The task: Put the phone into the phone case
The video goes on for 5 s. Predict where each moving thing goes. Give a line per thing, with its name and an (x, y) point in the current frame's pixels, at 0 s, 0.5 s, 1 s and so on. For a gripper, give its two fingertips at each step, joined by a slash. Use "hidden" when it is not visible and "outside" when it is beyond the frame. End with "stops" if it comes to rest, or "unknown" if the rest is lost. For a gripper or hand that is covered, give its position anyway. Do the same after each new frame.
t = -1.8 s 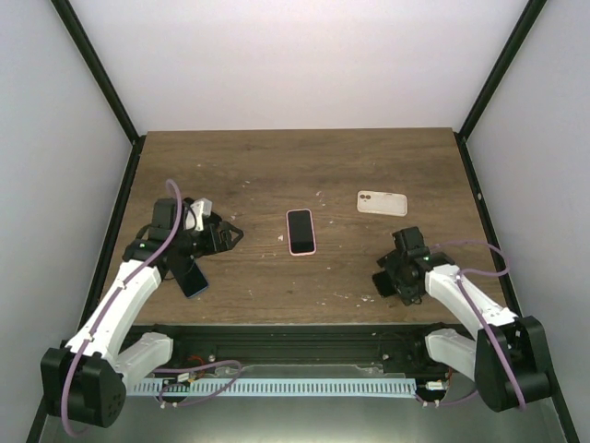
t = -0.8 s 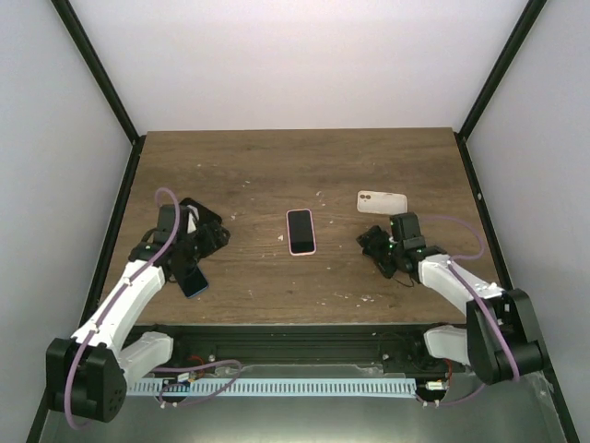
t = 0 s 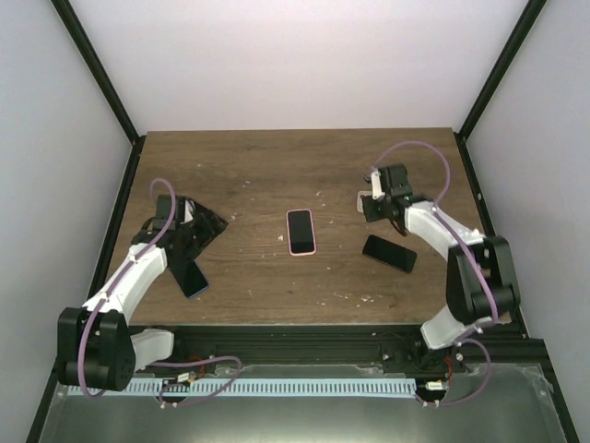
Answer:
beige phone case: (382, 203) (382, 203) (382, 203) (382, 203) (377, 208) (349, 239) (322, 269) (313, 270) (312, 271) (304, 276) (284, 288)
robot's left gripper: (208, 240)/(226, 223) (213, 249)/(231, 233) (216, 252)/(233, 236) (215, 252)/(233, 237) (214, 253)/(233, 238) (211, 252)/(230, 238) (212, 251)/(230, 238) (238, 263)/(255, 254) (260, 266)/(273, 257) (259, 269)/(271, 262) (258, 273)/(270, 268)
robot's right gripper: (366, 206)/(379, 203) (359, 218)/(370, 211) (357, 215)/(367, 207) (357, 212)/(365, 205) (359, 204)/(359, 204) (340, 193)/(340, 193) (300, 249)/(300, 249) (302, 238)/(314, 240) (319, 257)/(328, 258) (311, 269)/(316, 269) (292, 283)/(297, 284)

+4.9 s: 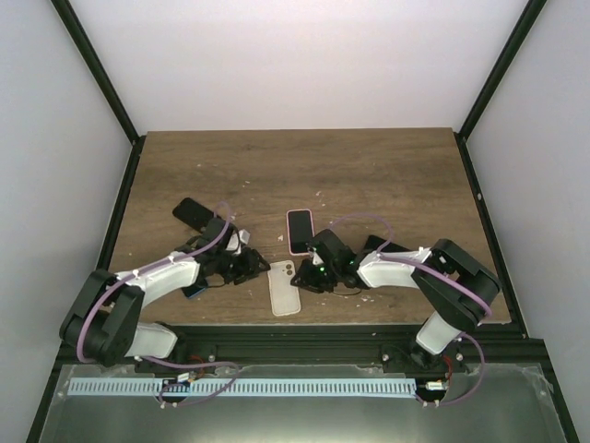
robot's left gripper: (258, 273)/(270, 267) (265, 278)/(274, 275) (264, 278)/(272, 276) (268, 278)/(269, 278) (269, 278)/(271, 278) (269, 282)/(274, 281) (272, 281)/(272, 281) (265, 270)/(266, 270) (259, 278)/(270, 275) (258, 284)/(271, 280) (265, 288)/(277, 285)
robot's right gripper: (292, 282)/(297, 284) (294, 284)/(298, 285) (293, 282)/(297, 283) (294, 281)/(298, 283) (295, 280)/(298, 281) (294, 278)/(298, 279) (295, 275)/(299, 277) (305, 242)/(324, 238) (348, 233)/(372, 220) (364, 254)/(386, 237) (371, 259)/(391, 242)

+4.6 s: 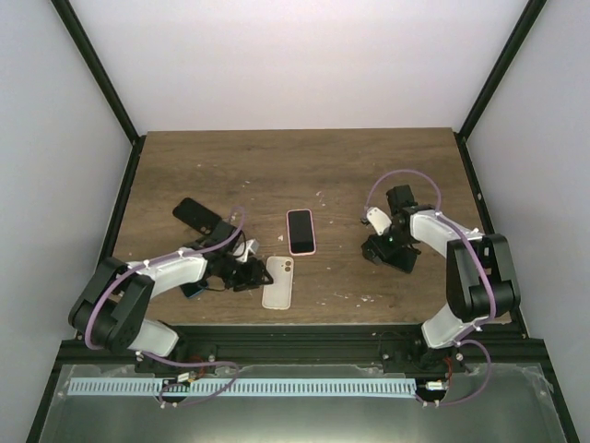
black phone: (390, 254) (391, 256) (383, 249) (374, 243) (366, 236) (365, 236) (346, 245) (305, 264) (291, 276) (293, 278) (294, 280)
robot's left gripper: (259, 285)/(272, 282) (266, 289)/(278, 285) (268, 288)/(280, 283) (270, 286)/(282, 281) (270, 287)/(282, 282) (272, 290)/(284, 285) (274, 288)/(285, 282) (251, 270)/(266, 262) (250, 277)/(263, 269) (253, 279)/(264, 272) (255, 278)/(265, 271)
robot's right gripper: (366, 257)/(388, 239) (370, 258)/(391, 242) (363, 238)/(383, 228) (350, 235)/(374, 225) (356, 241)/(377, 230) (354, 241)/(374, 231) (338, 245)/(360, 239) (291, 266)/(312, 260) (277, 278)/(301, 274) (279, 279)/(304, 275) (280, 281)/(305, 277)

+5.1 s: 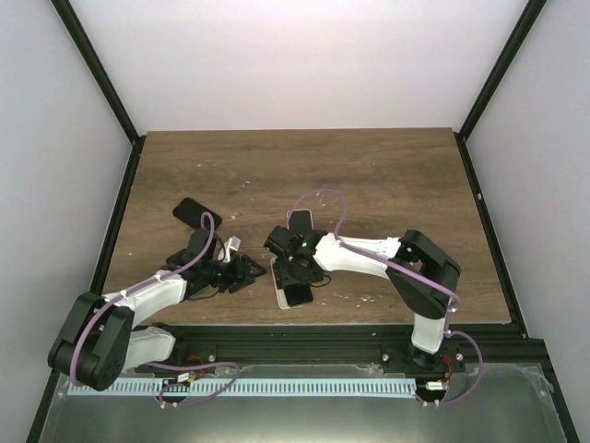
robot's left gripper: (255, 279)/(265, 271) (257, 283)/(267, 275) (258, 283)/(267, 276) (265, 287)/(272, 280) (273, 288)/(280, 281) (259, 282)/(267, 275) (259, 284)/(267, 277) (266, 283)/(272, 277) (273, 283)/(278, 279) stops
robot's right gripper: (280, 282)/(305, 277) (278, 281)/(303, 277) (274, 282)/(299, 279) (281, 280)/(306, 278) (283, 278)/(308, 277) (279, 280)/(306, 279) (286, 278)/(310, 278) (295, 283)/(306, 283) stops

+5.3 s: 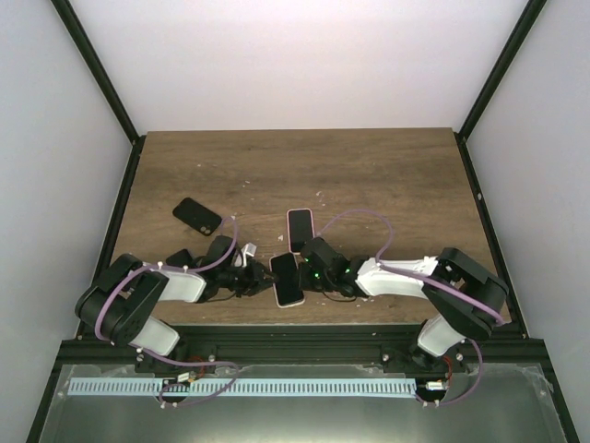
beige phone case: (287, 280) (288, 280) (289, 280) (287, 279) (286, 279) (285, 279) (283, 279) (281, 279) (278, 281) stops
black phone: (287, 279) (288, 279) (289, 279) (287, 278) (286, 278) (285, 278) (283, 278) (281, 278) (277, 280) stops
robot's left gripper: (274, 283)/(279, 278) (277, 286)/(282, 282) (272, 282)/(280, 277) (268, 278)/(275, 274) (273, 284)/(278, 280) (273, 284)/(275, 282) (270, 284)/(275, 281) (270, 284)/(273, 282) (265, 288)/(270, 285) stops
robot's right gripper: (295, 278)/(299, 278) (292, 274)/(304, 276) (297, 260)/(325, 261) (298, 276)/(308, 275) (294, 278)/(296, 279) (292, 278)/(299, 279) (288, 273)/(304, 275) (278, 272)/(294, 276) (274, 275)/(286, 282) (274, 276)/(281, 281) (280, 280)/(282, 281)

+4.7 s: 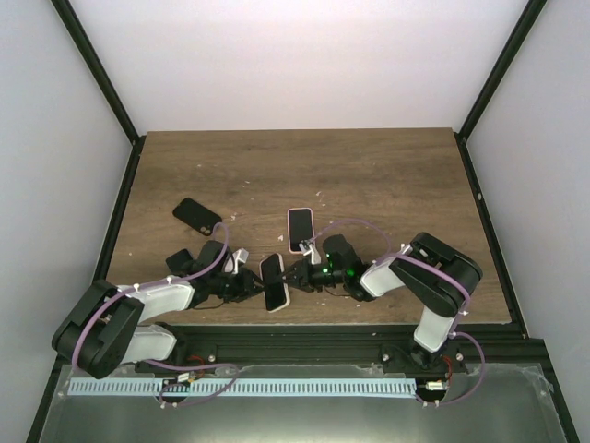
beige phone case: (275, 282) (274, 283) (276, 277) (282, 264) (280, 265) (281, 270) (281, 274) (281, 271) (283, 264) (287, 253) (292, 242)
black phone: (273, 281) (273, 282) (276, 277) (282, 264) (280, 265) (281, 270) (281, 273) (281, 271) (283, 264) (287, 253) (292, 242)
robot's left gripper: (262, 290)/(268, 287) (262, 290)/(268, 287) (256, 279)/(266, 273) (261, 263)/(268, 259) (270, 260)/(271, 259) (272, 264)/(272, 264) (272, 268)/(272, 267) (273, 266)/(273, 266) (273, 260)/(274, 259) (277, 254)/(278, 253) (274, 259)/(276, 254)
robot's right gripper: (277, 278)/(281, 281) (277, 280)/(282, 282) (283, 276)/(285, 277) (292, 262)/(293, 262) (291, 264)/(291, 264) (288, 259)/(290, 258) (279, 240)/(283, 241) (282, 242)/(282, 242) (288, 260)/(294, 263) (290, 265)/(291, 266) (295, 247)/(295, 247)

